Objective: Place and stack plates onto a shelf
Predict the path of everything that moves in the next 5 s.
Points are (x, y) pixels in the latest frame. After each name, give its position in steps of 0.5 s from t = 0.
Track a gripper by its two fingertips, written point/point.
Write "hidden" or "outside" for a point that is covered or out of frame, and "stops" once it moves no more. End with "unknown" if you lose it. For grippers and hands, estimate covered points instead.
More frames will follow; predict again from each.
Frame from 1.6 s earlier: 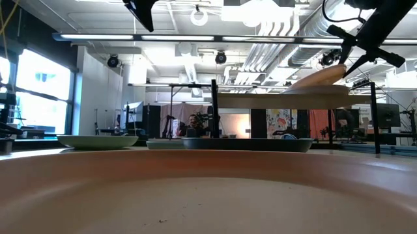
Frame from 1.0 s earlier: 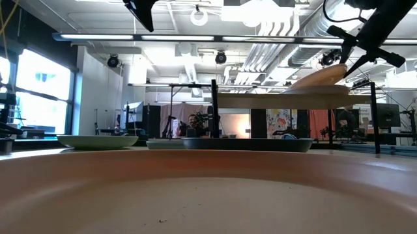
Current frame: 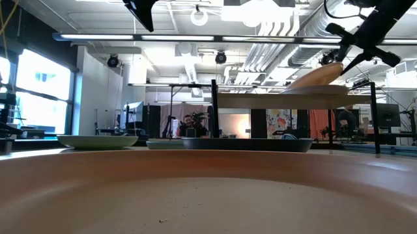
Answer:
small peach plate: (314, 77) (315, 80) (316, 82) (316, 84) (315, 85) (315, 86) (314, 87) stops
robot's left gripper: (149, 30)/(152, 32) (149, 30)/(152, 32) (149, 30)/(152, 32) (149, 30)/(152, 32) (149, 30)/(152, 32) (149, 30)/(152, 32) (149, 30)/(152, 32) (151, 30)/(154, 31) (162, 25)/(165, 26) (164, 25)/(169, 25) (162, 63)/(164, 64)
robot's right gripper: (334, 71)/(339, 74) (335, 73)/(340, 76) (331, 70)/(343, 77) (337, 67)/(351, 76) (332, 64)/(345, 74) (322, 69)/(335, 79) (315, 63)/(326, 75) (307, 65)/(318, 77) (306, 82)/(318, 91) (306, 80)/(318, 90) (295, 54)/(302, 69)

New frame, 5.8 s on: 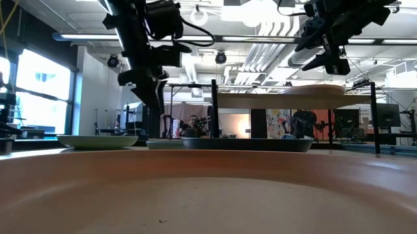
grey-green plate: (177, 145) (177, 145) (177, 145) (178, 139) (180, 133) (177, 121) (162, 89) (162, 49) (191, 24) (208, 27) (216, 38)
robot's left gripper: (164, 113)/(161, 115) (169, 119)/(166, 121) (167, 143)/(164, 145) (165, 150)/(161, 152) (162, 147)/(162, 148) (168, 126)/(168, 126) (147, 100)/(147, 100) (144, 52)/(144, 52) (175, 34)/(175, 34) (188, 51)/(188, 51) (195, 59)/(195, 59)
robot's right gripper: (296, 53)/(302, 69) (295, 56)/(302, 71) (295, 56)/(302, 71) (295, 56)/(302, 71) (295, 56)/(302, 71) (297, 58)/(305, 73) (296, 56)/(303, 72) (269, 1)/(267, 18) outside (257, 4)/(263, 13) (239, 25)/(247, 31)

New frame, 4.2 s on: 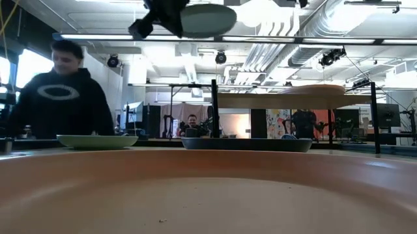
grey-green plate: (204, 21) (211, 32) (219, 43) (221, 43) (221, 41) (224, 41) (242, 38) (281, 32) (305, 43) (314, 64) (313, 76)
robot's left gripper: (183, 37)/(183, 37) (191, 58)/(191, 58) (195, 59)/(195, 59) (197, 58)/(197, 58) (200, 56)/(199, 56) (200, 53)/(197, 57) (195, 46)/(194, 54) (190, 43)/(190, 50) (189, 43)/(190, 50) (192, 45)/(192, 52) (193, 46)/(194, 53)
robot's right gripper: outside (251, 15)/(258, 22) (239, 32)/(247, 37) (243, 36)/(246, 38) (244, 37)/(244, 37) (244, 37)/(244, 37) (267, 29)/(267, 29) (302, 15)/(302, 15) (336, 38)/(336, 38) (347, 64)/(347, 64) (344, 75)/(344, 75)

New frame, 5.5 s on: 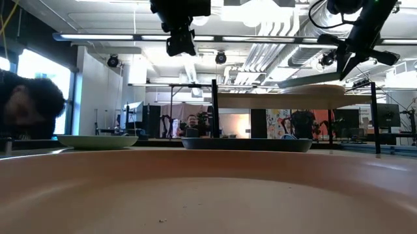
small peach plate: (313, 90) (311, 89) (310, 89) (309, 89) (308, 89) (307, 89) (306, 88) stops
grey-green plate: (309, 80) (308, 84) (307, 84) (306, 84) (305, 84) (304, 84) stops
robot's left gripper: (194, 47)/(195, 54) (193, 48)/(194, 55) (193, 48)/(194, 55) (193, 48)/(194, 55) (193, 48)/(195, 55) (198, 52)/(199, 58) (208, 45)/(213, 48) (211, 42)/(217, 44) stops
robot's right gripper: (338, 79)/(338, 79) (336, 84)/(337, 84) (336, 84)/(336, 84) (335, 84)/(335, 84) (335, 84)/(335, 84) (335, 84)/(335, 84) (333, 84)/(333, 84) (335, 85)/(335, 85) (331, 84)/(331, 84) stops

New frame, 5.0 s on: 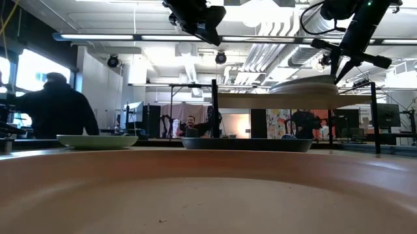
robot's left gripper: (213, 42)/(219, 44) (213, 42)/(219, 44) (213, 42)/(219, 44) (213, 42)/(219, 44) (218, 42)/(224, 43) (212, 51)/(216, 49) (202, 55)/(208, 48) (175, 57)/(179, 42) (127, 64)/(131, 45) (124, 72)/(136, 55) (126, 140)/(143, 126)
robot's right gripper: (331, 84)/(333, 84) (330, 79)/(337, 82) (312, 56)/(317, 62) (311, 22)/(313, 32) (310, 15)/(311, 26) (307, 20)/(308, 30) (306, 20)/(309, 30) outside/(312, 11) (322, 10)/(330, 25) (329, 11)/(334, 28) (333, 9)/(337, 26)

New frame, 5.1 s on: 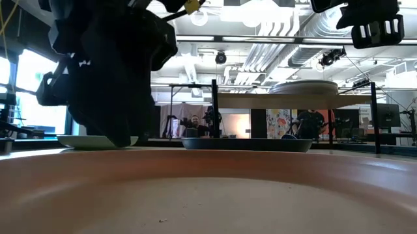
large terracotta plate: (208, 194) (208, 194) (208, 194) (209, 189) (211, 176) (197, 141) (159, 72) (168, 51) (205, 60) (229, 63) (246, 56)
robot's left gripper: (125, 145)/(142, 132) (121, 168)/(139, 159) (115, 170)/(131, 162) (127, 167)/(134, 163) (132, 165)/(133, 164) (131, 152)/(131, 152) (120, 80)/(120, 80) (146, 51)/(146, 51) (175, 47)/(175, 47) (195, 51)/(195, 51) (208, 47)/(208, 47)
robot's right gripper: (334, 8)/(338, 26) (334, 8)/(338, 26) (334, 9)/(338, 26) (334, 9)/(338, 26) (334, 9)/(338, 26) (333, 9)/(337, 26) (298, 10)/(300, 32) (271, 6)/(272, 26) (265, 39)/(269, 52) (263, 45)/(267, 57) (268, 54)/(271, 61)

